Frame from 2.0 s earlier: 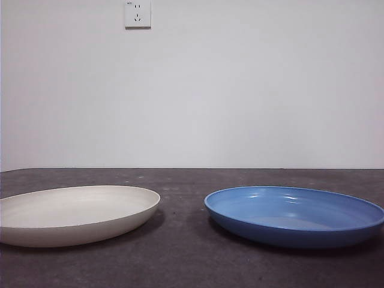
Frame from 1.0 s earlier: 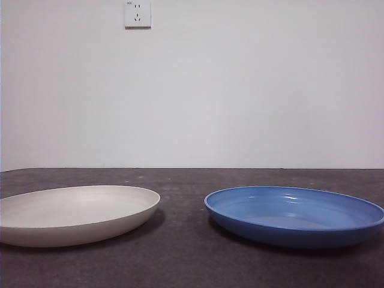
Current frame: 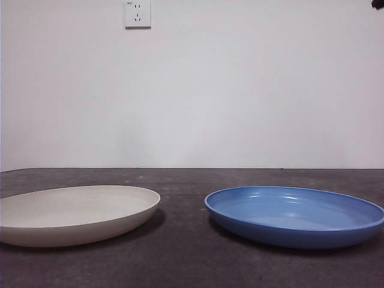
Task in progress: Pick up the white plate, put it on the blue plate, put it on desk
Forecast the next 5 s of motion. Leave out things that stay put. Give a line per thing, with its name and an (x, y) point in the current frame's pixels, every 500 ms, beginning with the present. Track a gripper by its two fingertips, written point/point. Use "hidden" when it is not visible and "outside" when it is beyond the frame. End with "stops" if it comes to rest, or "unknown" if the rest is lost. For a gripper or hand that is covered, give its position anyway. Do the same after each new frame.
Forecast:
left gripper: outside outside outside outside (35, 7)/(87, 0) (9, 38)/(63, 8) (0, 106)/(50, 87) (0, 171)/(49, 154) (0, 200)/(52, 183) (1, 208)/(48, 192) (10, 214)/(28, 207)

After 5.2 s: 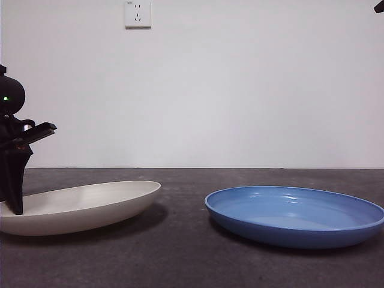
white plate: (74, 208) (93, 200) (155, 171) (203, 152) (257, 174) (288, 199) (293, 205) stops
left gripper: (13, 217)/(19, 214) (28, 195)/(35, 192) (88, 161)/(94, 158) (132, 143)/(138, 138) (176, 165)/(182, 161) (203, 189)/(210, 185) (190, 173)/(222, 162) (170, 150)/(230, 131) outside outside outside
right gripper: (330, 0)/(375, 11) outside outside outside outside outside outside outside outside outside (377, 85)/(383, 109)

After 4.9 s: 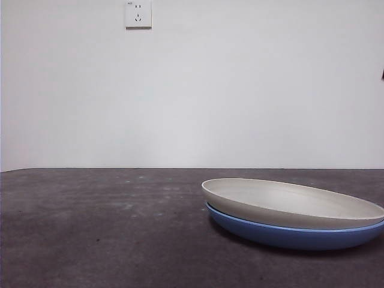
white plate: (293, 206) (293, 206) (293, 206) (293, 206) (293, 206) (285, 205) (262, 179) (206, 168) (183, 199) (179, 206) (183, 208)
blue plate: (296, 218) (296, 218) (296, 218) (296, 218) (296, 218) (289, 216) (269, 188) (212, 178) (189, 209) (183, 217) (187, 221)
right gripper: (383, 79)/(383, 102) (355, 122)/(383, 142) (328, 171)/(383, 188) (315, 194)/(376, 210) (336, 211)/(364, 208) (342, 209)/(353, 211) (322, 171)/(332, 175) (270, 161)/(279, 166) (251, 191)/(261, 195) (239, 197)/(265, 208) (233, 159)/(290, 182)

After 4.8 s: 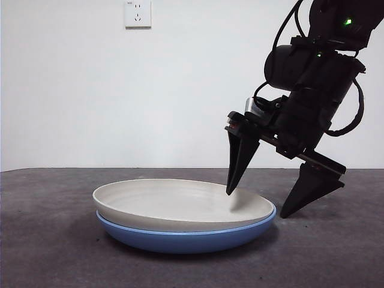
right gripper: (229, 194)/(283, 217) (248, 94)/(307, 114) (291, 0)/(343, 4) outside outside outside outside outside outside outside outside

